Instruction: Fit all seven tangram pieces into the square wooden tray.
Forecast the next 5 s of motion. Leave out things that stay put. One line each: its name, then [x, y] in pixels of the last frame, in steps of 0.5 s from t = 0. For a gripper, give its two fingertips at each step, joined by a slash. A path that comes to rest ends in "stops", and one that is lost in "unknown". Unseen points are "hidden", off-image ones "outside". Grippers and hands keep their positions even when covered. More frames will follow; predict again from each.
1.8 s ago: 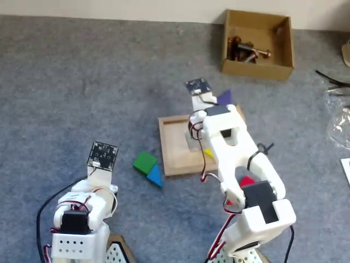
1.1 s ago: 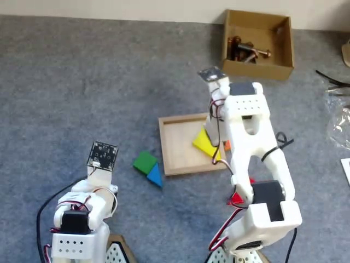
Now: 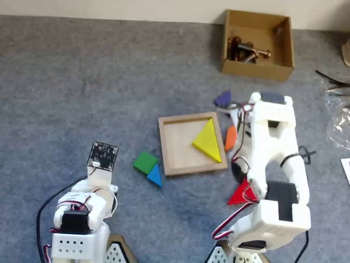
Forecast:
red large triangle: [249, 192] [249, 192] [249, 192] [249, 192] [249, 192] [249, 192] [249, 190] [251, 182] [250, 170] [249, 165] [253, 162]
right gripper: [242, 180]/[255, 175] [243, 201]/[262, 195] [243, 206]/[266, 198] [242, 201]/[266, 193] [242, 205]/[265, 196] [241, 209]/[263, 200] [240, 205]/[262, 195] [241, 197]/[260, 184] [238, 185]/[256, 169] [236, 180]/[253, 164] [243, 169]/[258, 153]

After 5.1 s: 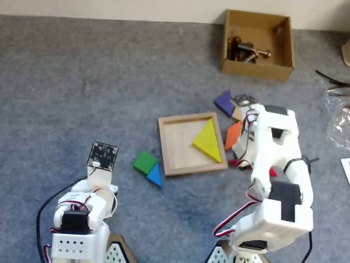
right gripper: [244, 167]/[260, 151] [248, 157]/[262, 141] [256, 144]/[269, 129] [262, 158]/[274, 140] [265, 165]/[274, 145] [265, 167]/[273, 146] [262, 167]/[270, 146] [258, 166]/[265, 145] [255, 166]/[262, 145] [256, 169]/[263, 148] [256, 173]/[263, 151]

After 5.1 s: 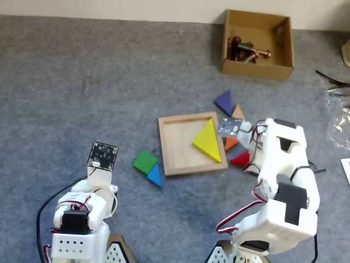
red large triangle: [255, 162] [255, 162] [255, 162] [255, 162] [254, 162] [254, 162] [253, 162] [252, 161] [249, 163] [241, 165] [228, 159]
right gripper: [256, 174]/[263, 152] [255, 174]/[262, 152] [254, 173]/[260, 151] [253, 173]/[259, 151] [252, 172]/[258, 151] [252, 171]/[257, 151] [251, 171]/[257, 150] [249, 170]/[257, 150] [246, 172]/[256, 153] [239, 173]/[248, 155] [227, 166]/[235, 148]

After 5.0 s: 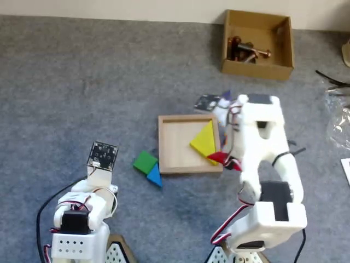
red large triangle: [230, 159] [201, 152] [185, 151] [182, 153] [183, 156] [186, 161] [186, 162] [186, 161] [186, 161] [185, 161] [184, 163]
right gripper: [229, 166]/[237, 148] [201, 160]/[205, 142] [186, 160]/[187, 141] [184, 162]/[183, 142] [185, 165]/[183, 144] [187, 170]/[184, 149] [188, 172]/[185, 150] [188, 171]/[185, 149] [189, 171]/[185, 149] [187, 173]/[184, 149] [185, 174]/[181, 151]

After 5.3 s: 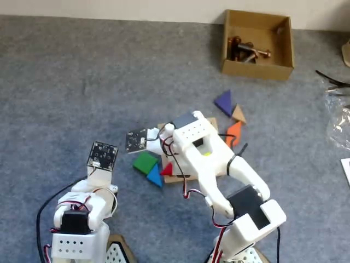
red large triangle: [182, 165] [182, 165] [182, 165] [183, 165] [183, 165] [190, 165] [193, 164] stops
right gripper: [184, 175]/[180, 152] [179, 173]/[177, 151] [175, 171]/[173, 150] [169, 165]/[170, 151] [167, 166]/[168, 158] [175, 166]/[177, 160] [185, 164]/[187, 159] [194, 149]/[198, 144] [219, 148]/[223, 144] [248, 150]/[253, 147] [255, 164]/[261, 162]

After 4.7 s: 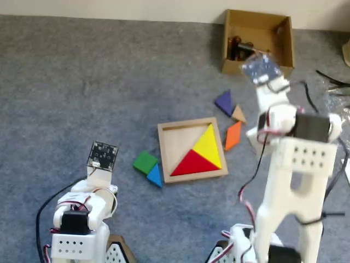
left gripper: [94, 184]/[100, 185] [94, 184]/[100, 185] [94, 184]/[100, 185] [94, 184]/[100, 185] [94, 183]/[100, 185] [95, 181]/[100, 183] [96, 173]/[100, 176] [90, 161]/[95, 164] [92, 152]/[97, 155] [111, 148]/[116, 150] [129, 148]/[133, 150]
right gripper: [259, 151]/[265, 148] [253, 173]/[258, 171] [246, 188]/[251, 186] [243, 194]/[248, 192] [241, 196]/[246, 194] [240, 197]/[246, 195] [242, 193]/[248, 193] stops

